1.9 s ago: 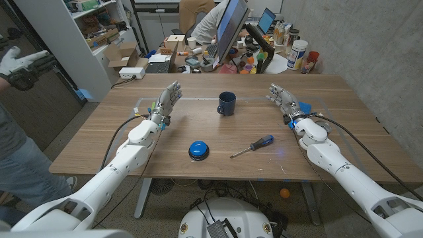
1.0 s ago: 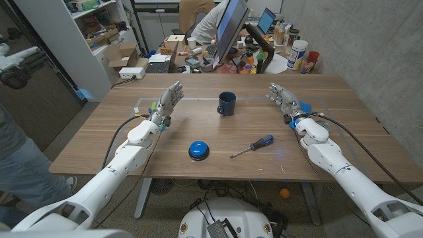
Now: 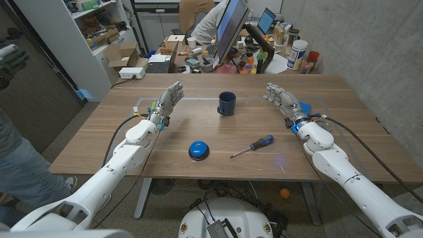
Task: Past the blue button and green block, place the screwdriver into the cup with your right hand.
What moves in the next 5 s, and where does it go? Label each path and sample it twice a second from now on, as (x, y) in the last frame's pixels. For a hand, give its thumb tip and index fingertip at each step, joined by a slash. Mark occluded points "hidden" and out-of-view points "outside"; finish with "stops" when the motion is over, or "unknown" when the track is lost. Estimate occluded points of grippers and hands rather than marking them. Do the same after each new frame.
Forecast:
right robot hand: (264, 97)/(268, 83) (263, 98)/(267, 84) (263, 100)/(265, 86) (263, 102)/(264, 89) (262, 104)/(260, 93) (261, 106)/(257, 95) (258, 111)/(253, 100) (258, 117)/(251, 105) (256, 121)/(250, 110) (256, 129)/(249, 118) (257, 132)/(249, 120)
gloved human hand: (0, 44)/(17, 46) (0, 42)/(5, 46) outside outside outside outside outside outside outside outside outside

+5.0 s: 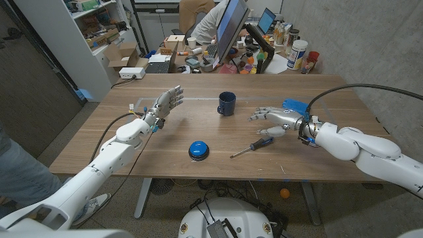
blue and black screwdriver: (256, 145) (256, 145) (256, 145) (256, 145) (256, 145) (256, 145) (258, 148) (259, 148) (256, 135) (253, 117) (249, 104)
right robot hand: (257, 132)/(249, 120) (261, 136)/(251, 123) (264, 139)/(253, 126) (268, 142)/(256, 130) (268, 147)/(256, 134) (270, 151)/(259, 138) (270, 148)/(260, 139) (269, 145)/(259, 138) (267, 132)/(257, 126) (265, 115)/(256, 108) (261, 103)/(251, 96)
gloved human hand: outside outside outside outside (0, 85)/(16, 88) (0, 86)/(18, 91) (0, 85)/(18, 88) (0, 77)/(15, 80) (0, 59)/(8, 62) (0, 44)/(5, 47) outside

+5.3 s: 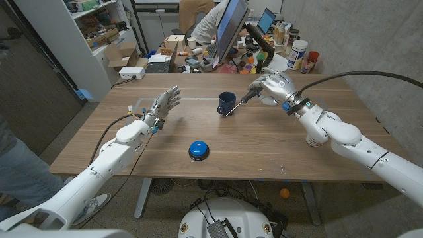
blue and black screwdriver: (247, 97) (245, 91) (242, 85) (240, 79) (238, 75) (237, 71) (239, 71) (241, 71) (242, 72) stops
right robot hand: (258, 97)/(249, 89) (257, 89)/(246, 82) (255, 82)/(244, 75) (253, 76)/(242, 68) (251, 71)/(240, 63) (250, 69)/(239, 59) (252, 68)/(240, 59) (253, 67)/(241, 58) (254, 67)/(242, 58) (253, 68)/(242, 60) (253, 70)/(244, 62)

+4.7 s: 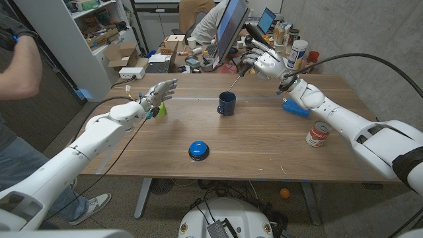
blue and black screwdriver: (242, 73) (243, 76) (243, 81) (243, 85) (240, 88) (236, 92) (235, 93) stops
left robot hand: (173, 87)/(176, 79) (174, 87)/(177, 79) (173, 88)/(177, 80) (173, 89)/(177, 81) (173, 89)/(177, 82) (172, 90)/(176, 83) (172, 89)/(175, 82) (172, 88)/(173, 81) (171, 86)/(172, 79) (168, 80)/(169, 74) (165, 80)/(164, 73)
right robot hand: (252, 69)/(243, 61) (254, 71)/(245, 63) (253, 73)/(245, 67) (251, 75)/(243, 70) (249, 79)/(239, 73) (245, 81)/(229, 71) (243, 75)/(230, 65) (241, 69)/(230, 58) (239, 61)/(231, 49) (239, 46)/(237, 33) (241, 39)/(242, 25)

